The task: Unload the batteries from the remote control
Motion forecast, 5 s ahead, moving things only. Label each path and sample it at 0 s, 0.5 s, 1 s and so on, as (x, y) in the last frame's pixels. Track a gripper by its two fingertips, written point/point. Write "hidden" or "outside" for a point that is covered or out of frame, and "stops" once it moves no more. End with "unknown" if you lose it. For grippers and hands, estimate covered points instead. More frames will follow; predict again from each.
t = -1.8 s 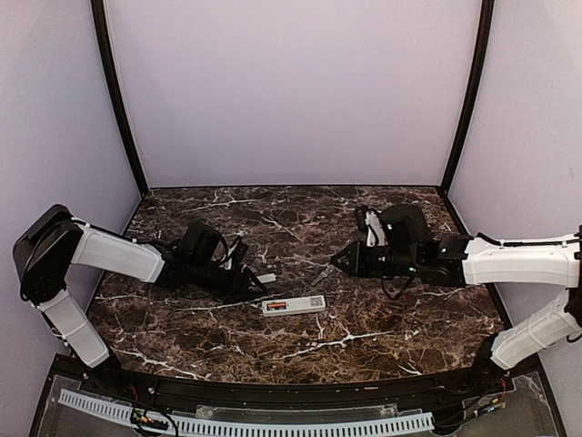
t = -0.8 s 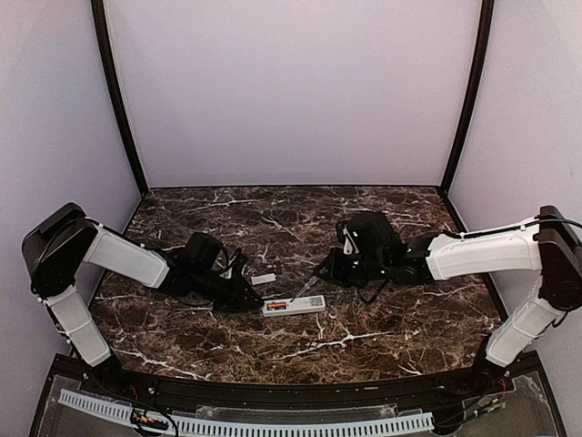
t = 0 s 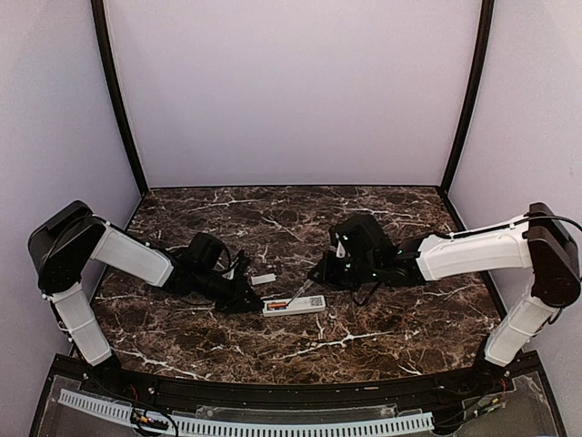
clear-handled screwdriver: (301, 290) (299, 286) (298, 291) (298, 291) (298, 290) (298, 288) (297, 283) (298, 279) (304, 291) (300, 292) (295, 283)
robot's right gripper: (310, 275)/(314, 276) (308, 270)/(312, 271) (307, 274)/(311, 275) (305, 273)/(310, 274) (303, 272)/(307, 273) (305, 271)/(308, 272) (297, 256)/(300, 258) (309, 261)/(313, 262) (313, 273)/(317, 275) (309, 273)/(312, 274) (303, 264)/(306, 265)

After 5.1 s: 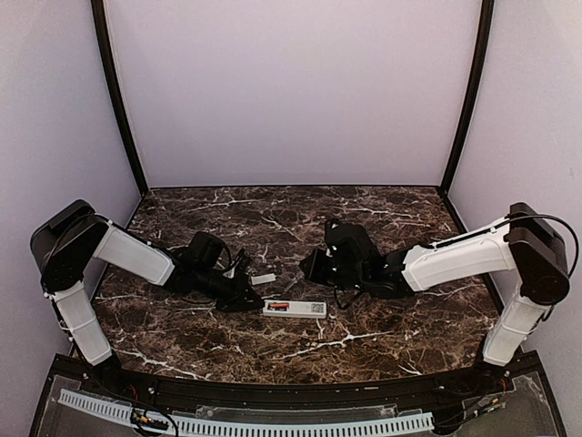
orange battery: (279, 305) (279, 305) (279, 305) (279, 305) (279, 305) (279, 305) (278, 306) (278, 306) (281, 308) (289, 308) (293, 305)
clear-handled screwdriver: (295, 281) (293, 285) (296, 283) (298, 282) (297, 288) (293, 289) (289, 289) (287, 289) (291, 291) (296, 296) (299, 296)
robot's right gripper: (302, 263)/(305, 265) (297, 267)/(301, 268) (304, 269)/(308, 269) (305, 265)/(309, 266) (302, 273)/(306, 273) (297, 274)/(300, 275) (291, 276)/(294, 277) (293, 274)/(296, 275) (296, 278)/(299, 279) (302, 282)/(306, 283) (308, 282)/(311, 283)

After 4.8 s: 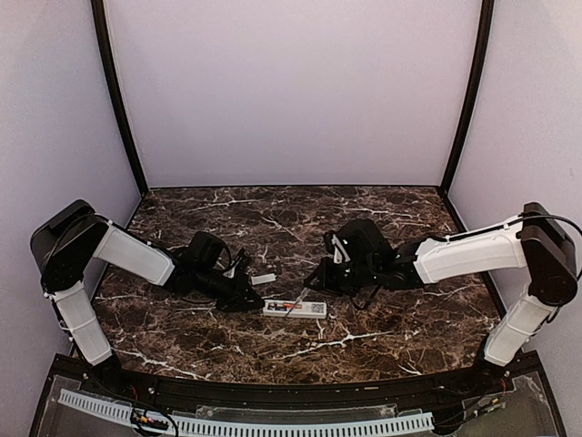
orange battery: (293, 305) (293, 305) (294, 302) (295, 296) (300, 279) (302, 270) stops
clear-handled screwdriver: (297, 300) (302, 291) (302, 289) (300, 290) (300, 291) (300, 292) (300, 293) (299, 293) (297, 292) (291, 288) (292, 282)
robot's right gripper: (306, 283)/(309, 285) (308, 276)/(312, 277) (310, 271)/(314, 272) (309, 271)/(312, 272) (308, 271)/(312, 272) (307, 275)/(311, 275) (308, 275)/(312, 275) (305, 276)/(309, 276) (303, 275)/(307, 276) (296, 273)/(301, 274) (298, 268)/(302, 269)

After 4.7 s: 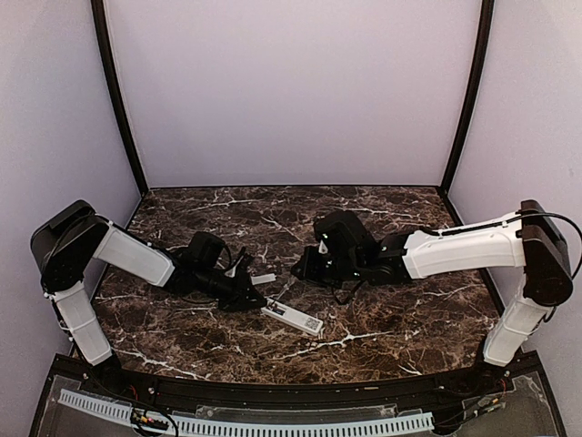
white remote with QR label: (292, 316) (292, 316) (292, 316) (291, 317) (290, 320) (289, 323) stops

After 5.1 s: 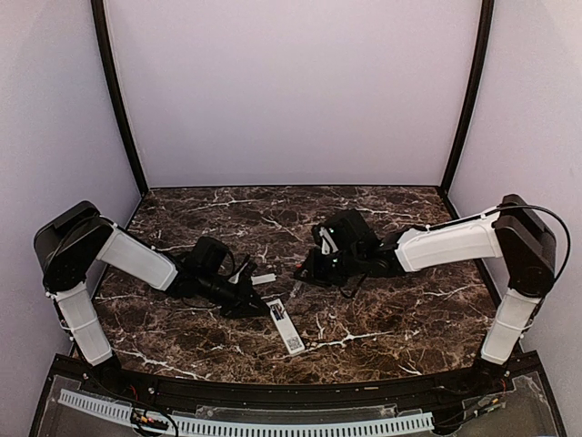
dark blue battery: (275, 313) (275, 312) (258, 286) (254, 279) stops
clear-handled screwdriver: (294, 292) (294, 292) (293, 292) (294, 283) (310, 268) (338, 283) (332, 297) (306, 296) stops
robot's left gripper: (268, 312)/(269, 311) (268, 314)/(270, 313) (269, 315)/(270, 314) (260, 296)/(265, 292) (213, 243)/(224, 238) (156, 224)/(171, 216) (156, 227)/(170, 219) (157, 228)/(172, 220) (139, 253)/(157, 241) (140, 279)/(160, 264) (147, 275)/(170, 259)
robot's right gripper: (295, 276)/(299, 277) (297, 277)/(301, 278) (296, 277)/(299, 279) (300, 265)/(303, 267) (319, 249)/(323, 251) (341, 267)/(345, 268) (330, 279)/(335, 280) (328, 283)/(340, 285) (339, 248)/(352, 251) (354, 232)/(372, 235) (358, 236)/(376, 239)

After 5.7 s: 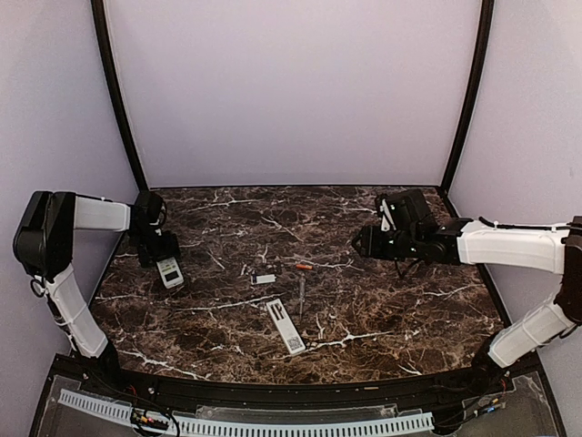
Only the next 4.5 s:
white remote with display: (168, 269) (166, 268) (166, 258) (195, 238) (246, 250) (260, 285) (262, 296) (260, 299) stops
robot's left gripper: (156, 263)/(179, 255) (157, 264)/(175, 260) (157, 259)/(175, 254) (194, 227)/(207, 225) (260, 242)/(259, 244) (280, 285)/(274, 285) (282, 289)/(272, 288) (281, 296)/(270, 292) stops
robot's right gripper: (353, 242)/(371, 245) (351, 244)/(369, 246) (354, 231)/(373, 234) (345, 210)/(358, 207) (322, 231)/(325, 204) (300, 272)/(294, 237) (296, 291)/(286, 265) (287, 288)/(282, 278) (286, 291)/(280, 280) (284, 293)/(278, 282)

